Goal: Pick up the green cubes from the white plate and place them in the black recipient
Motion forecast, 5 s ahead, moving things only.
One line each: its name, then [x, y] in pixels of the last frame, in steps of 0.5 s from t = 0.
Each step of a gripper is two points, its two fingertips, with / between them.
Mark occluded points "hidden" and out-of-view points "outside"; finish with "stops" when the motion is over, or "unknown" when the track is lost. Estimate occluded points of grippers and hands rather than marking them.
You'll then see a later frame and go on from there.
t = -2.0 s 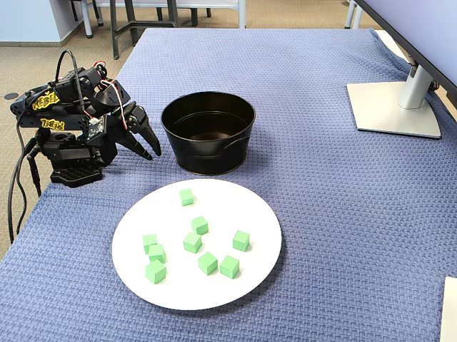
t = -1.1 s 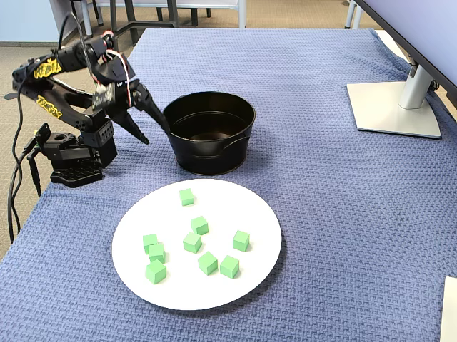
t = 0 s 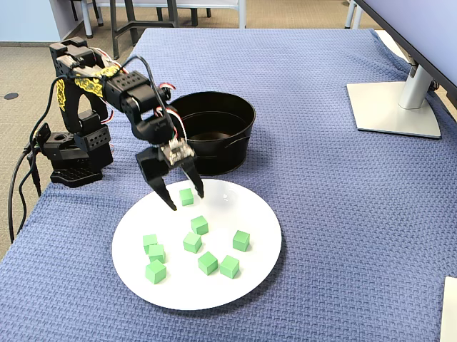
green cube: [200, 225] [200, 225] [200, 225] [196, 211] hidden hidden hidden hidden hidden hidden hidden
gripper: [180, 213]/[194, 206] [188, 225]/[203, 219] [190, 232]/[205, 226] [196, 230]/[199, 229] [180, 144]/[182, 143] [201, 96]/[203, 94] [205, 97]/[223, 86] [191, 162]/[193, 161] [177, 205]/[184, 202] [173, 210]/[196, 200] [173, 214]/[193, 206]

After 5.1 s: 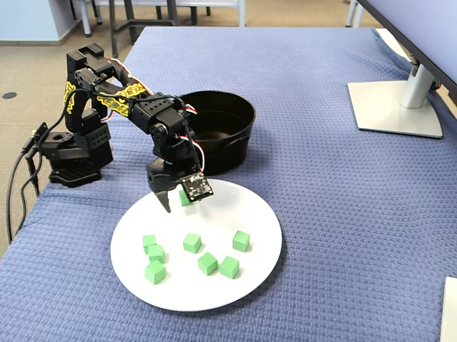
green cube: [186, 197] [186, 197] [185, 198] [183, 199] [180, 184] [180, 114] [207, 108] [201, 132] stops
gripper: [173, 214]/[192, 207] [175, 210]/[193, 203] [176, 205]/[188, 201] [177, 205]/[181, 203] [176, 196]/[179, 195] [178, 107]/[180, 106] [206, 104]/[215, 97] [201, 141]/[227, 129] [165, 233]/[187, 219] [166, 260]/[186, 247] [182, 268]/[198, 254]

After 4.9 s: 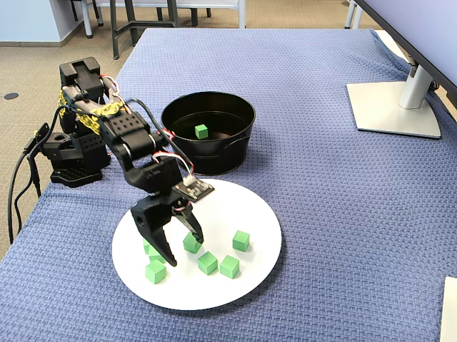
gripper: [178, 268]/[196, 254] [190, 260]/[205, 246] [193, 248]/[208, 234] [196, 246]/[209, 232] [203, 240]/[214, 227] [203, 241]/[214, 227] [197, 249]/[209, 235] [194, 253]/[206, 239] [192, 254]/[203, 242] [193, 253]/[201, 243] [193, 252]/[194, 250]

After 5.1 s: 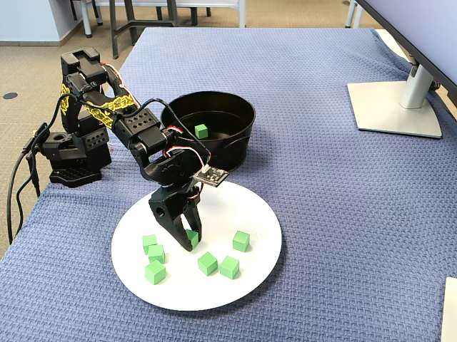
green cube: [190, 239] [200, 199] [210, 165] [220, 135] [228, 135] [229, 139] stops
gripper: [193, 252]/[194, 251] [189, 230]/[191, 229] [226, 137]/[228, 135] [226, 105]/[228, 103] [223, 104]/[240, 88] [191, 184]/[205, 178] [155, 208]/[169, 205] [141, 209]/[157, 200] [144, 235]/[159, 230] [144, 243]/[158, 240] [144, 251]/[154, 249]

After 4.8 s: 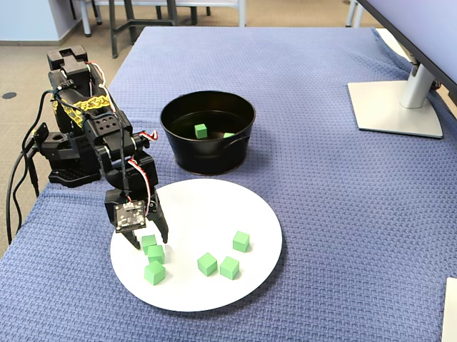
green cube: [150, 244] [144, 239] [159, 168] [185, 108] [213, 130] [218, 138] stops
green cube: [157, 254] [157, 254] [157, 254] [157, 254] [157, 254] [157, 254] [157, 254] [157, 254] [156, 246] [162, 201] [176, 148]
gripper: [143, 250]/[156, 247] [143, 246]/[146, 246] [161, 167]/[164, 166] [187, 98]/[189, 96] [199, 123]/[215, 112] [159, 229]/[173, 225] [144, 241]/[163, 239] [145, 254]/[164, 253] [144, 259]/[149, 259] [141, 246]/[144, 246] [181, 136]/[184, 135]

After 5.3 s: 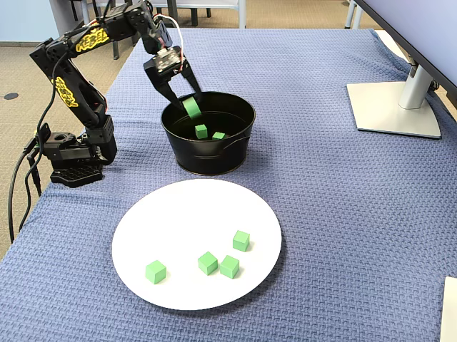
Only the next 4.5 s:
green cube: [192, 108] [197, 122] [201, 136] [204, 144] [204, 144] [204, 144] [204, 144] [204, 144] hidden hidden
green cube: [156, 271] [156, 271] [156, 271] [156, 271] [156, 271] [155, 272] [158, 239] [179, 146] [212, 120] [227, 133]
gripper: [189, 110]/[196, 106] [186, 135]/[226, 110] [147, 236]/[165, 228] [139, 273]/[157, 264] [139, 280]/[157, 271] [150, 282]/[166, 273] [156, 271]/[159, 270] [179, 138]/[182, 137] [197, 96]/[219, 78] [185, 164]/[195, 158]

